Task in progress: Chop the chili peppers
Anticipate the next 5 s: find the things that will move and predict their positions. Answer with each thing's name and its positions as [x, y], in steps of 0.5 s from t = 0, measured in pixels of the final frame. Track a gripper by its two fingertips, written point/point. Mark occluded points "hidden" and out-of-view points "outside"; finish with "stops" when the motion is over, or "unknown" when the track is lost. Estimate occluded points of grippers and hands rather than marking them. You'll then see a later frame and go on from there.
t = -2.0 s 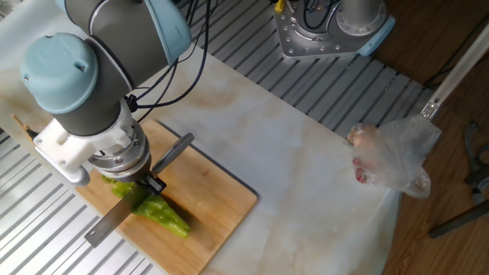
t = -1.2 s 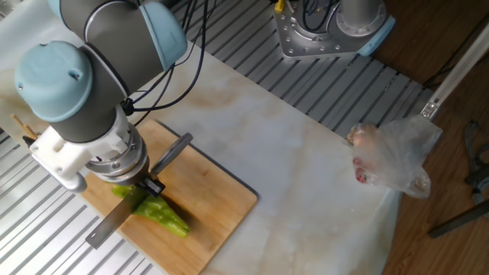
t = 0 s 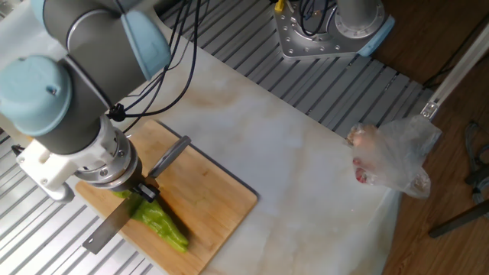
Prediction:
steel kitchen knife: [133, 200] [129, 202] [130, 200] [131, 202] [138, 206] stops
gripper: [142, 195]/[141, 195] [141, 192]/[141, 192] [143, 190]/[142, 190] [144, 192]/[144, 192] [152, 197]/[152, 197] [156, 198]/[156, 198] [155, 198]/[155, 198] [156, 198]/[155, 198] [155, 196]/[154, 196] stops

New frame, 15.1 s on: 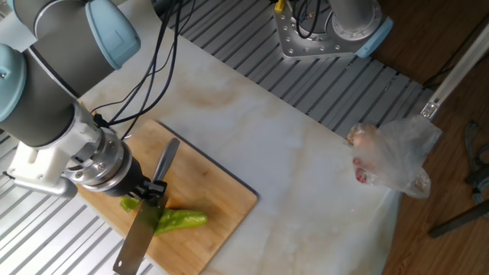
steel kitchen knife: [144, 215] [144, 215] [144, 215] [144, 215] [144, 213] [144, 210] [144, 203] [144, 198] stops
gripper: [155, 203]/[155, 203] [155, 203]/[154, 203] [155, 203]/[155, 202] [155, 203]/[155, 203] [155, 201]/[154, 201] [156, 199]/[155, 199] [155, 194]/[154, 194] [156, 188]/[155, 188] stops

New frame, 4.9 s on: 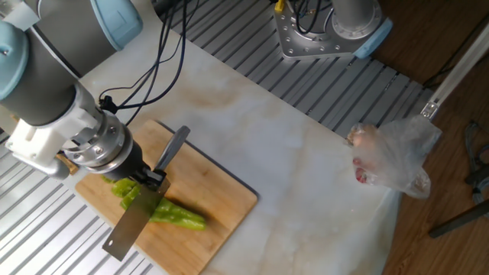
steel kitchen knife: [142, 200] [142, 201] [142, 202] [141, 202] [139, 201] [136, 199] [135, 199] [133, 201] [132, 204] [131, 206] [132, 209]
green chili pepper: [161, 211] [161, 211] [160, 210] [160, 210] [160, 210] [160, 211] [160, 212] [159, 213] [157, 215] [156, 217] [155, 220]
gripper: [156, 189]/[155, 189] [156, 189]/[156, 189] [158, 190]/[157, 190] [156, 189]/[155, 189] [155, 191]/[155, 191] [154, 191]/[154, 191] [149, 188]/[148, 188] [152, 195]/[151, 194] [150, 193]/[149, 193] [147, 198]/[147, 198] [148, 203]/[147, 202]

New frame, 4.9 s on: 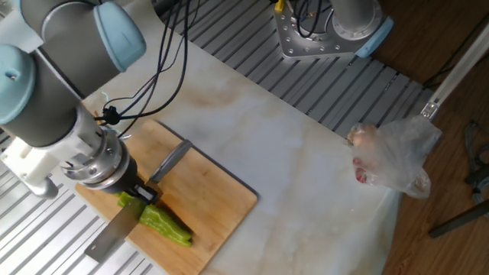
steel kitchen knife: [133, 208] [129, 212] [129, 214] [130, 211] [136, 205] [142, 203] [143, 204] [140, 209] [131, 213] [132, 210] [133, 206]
green chili pepper: [156, 218] [154, 226] [154, 228] stops

